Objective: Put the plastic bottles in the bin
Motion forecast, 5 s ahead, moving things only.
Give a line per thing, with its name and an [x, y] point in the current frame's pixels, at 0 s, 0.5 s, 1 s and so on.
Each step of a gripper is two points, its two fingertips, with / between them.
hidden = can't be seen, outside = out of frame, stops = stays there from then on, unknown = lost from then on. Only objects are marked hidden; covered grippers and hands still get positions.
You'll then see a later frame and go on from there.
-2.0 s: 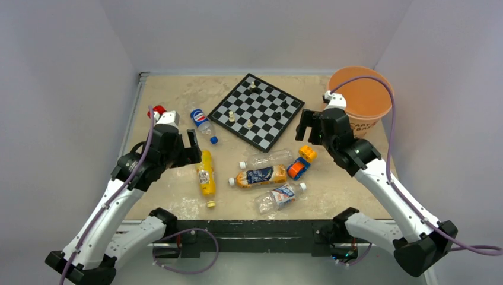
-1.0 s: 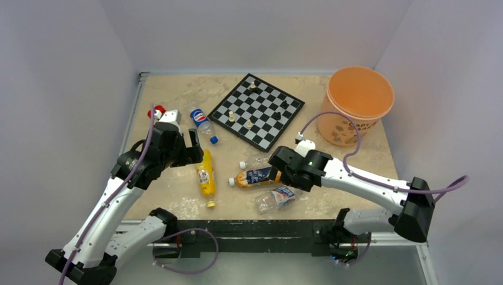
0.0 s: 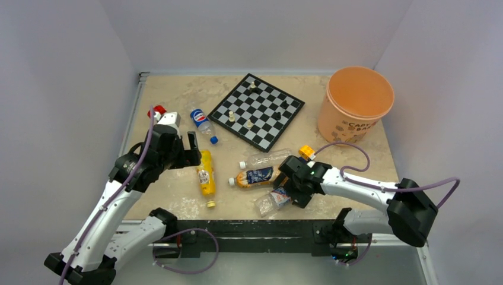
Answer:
clear bottle with blue and white label: [279, 198] [279, 197] [281, 143] [349, 83] [346, 98] [344, 111] stops
orange bottle with dark blue label: [259, 176] [259, 176] [259, 176] [259, 176] [259, 176] [259, 176] [259, 176] [259, 177] [258, 180] [259, 177] [269, 125]
robot's left gripper: [175, 157]/[200, 155] [177, 157]/[202, 155] [178, 157]/[203, 155] [177, 162]/[202, 157] [178, 170]/[203, 162] [178, 169]/[202, 162] [177, 168]/[202, 162] [177, 168]/[202, 161] [177, 169]/[201, 163] [176, 170]/[201, 164] [173, 169]/[198, 163]
robot's right gripper: [275, 187]/[292, 202] [279, 187]/[290, 198] [284, 128]/[298, 136] [361, 61]/[379, 72] [365, 59]/[391, 73] [306, 85]/[334, 88] [266, 163]/[282, 147] [261, 177]/[267, 154] [264, 189]/[267, 167] [264, 191]/[265, 178] [268, 146]/[275, 132]

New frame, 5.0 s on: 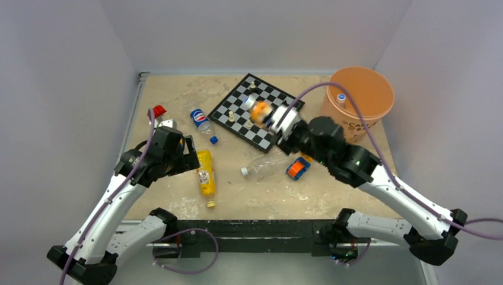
orange bottle with dark blue label: [270, 120] [352, 67] hidden [358, 119] [358, 119] [358, 118] [362, 116] [362, 116] hidden hidden hidden
clear unlabelled bottle with white cap: [268, 165] [268, 165] [268, 165] [268, 165] [268, 165] [267, 163] [263, 146] [295, 74] [362, 58] [359, 96] hidden
blue, orange and yellow toy truck: [302, 162] [302, 162] [302, 162] [302, 162] [302, 162] [301, 164] [294, 173] stops
robot's left gripper: [173, 169]/[198, 162] [171, 168]/[197, 161] [169, 169]/[194, 163] [167, 168]/[193, 162] [167, 168]/[193, 162] [167, 168]/[193, 162] [167, 168]/[193, 162] [166, 168]/[192, 162] [166, 170]/[192, 164] [167, 172]/[193, 167] [179, 182]/[203, 177]
robot's right gripper: [274, 135]/[283, 121] [347, 75]/[364, 73] [354, 65]/[383, 66] [293, 113]/[317, 97] [274, 161]/[283, 139] [275, 172]/[279, 153] [268, 162]/[271, 149] [295, 90]/[309, 81] [357, 75]/[374, 74] [360, 84]/[387, 87] [345, 76]/[375, 78]

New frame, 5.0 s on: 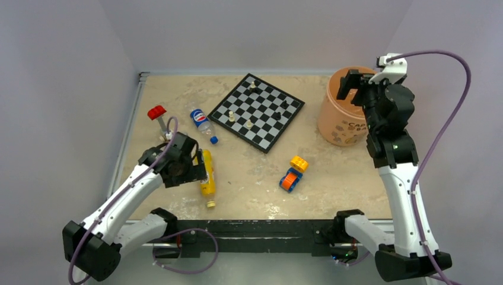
yellow bottle: [206, 176] [207, 176] [215, 164] [227, 147] [233, 144] [272, 120] [370, 80] [371, 93] [362, 108] [362, 108] hidden
robot's left gripper: [180, 184]/[204, 178] [198, 189]/[216, 183] [212, 172]/[224, 170] [227, 157]/[236, 158] [228, 157]/[237, 159] [217, 158]/[233, 160] [209, 158]/[227, 158] [203, 162]/[223, 159] [197, 150]/[213, 144] [205, 140]/[221, 133] [206, 145]/[216, 140]
robot's right gripper: [343, 78]/[373, 79] [326, 101]/[352, 104] [296, 104]/[317, 104] [236, 121]/[253, 116] [221, 127]/[231, 125] [271, 95]/[286, 97] [389, 52]/[410, 62] [387, 64]/[413, 77] [375, 67]/[403, 79] [356, 94]/[382, 102] [346, 105]/[370, 112]

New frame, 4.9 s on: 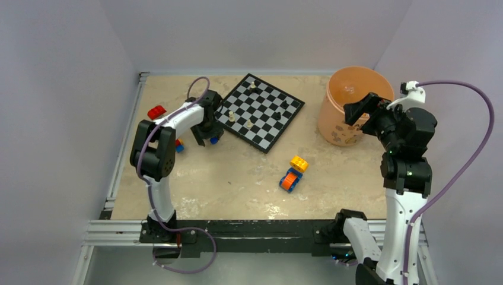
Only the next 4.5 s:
Pepsi bottle: [203, 123] [194, 114] [246, 99] [265, 103] [271, 99] [318, 83] [377, 83] [358, 93] [349, 92] [344, 92]
robot's left gripper: [205, 145]/[217, 139] [200, 140]/[207, 137] [244, 136]/[250, 137] [253, 139]/[257, 141] [250, 138]/[256, 142] [230, 138]/[247, 146] [222, 138]/[240, 145] [218, 139]/[237, 146] [211, 140]/[232, 146] [208, 143]/[229, 149]
robot's right gripper: [346, 105]/[370, 112] [343, 106]/[367, 112] [304, 92]/[321, 92] [266, 91]/[280, 93] [265, 89]/[268, 90] [333, 63]/[343, 67] [390, 57]/[410, 69] [379, 61]/[407, 74] [377, 81]/[405, 95] [365, 119]/[391, 133]

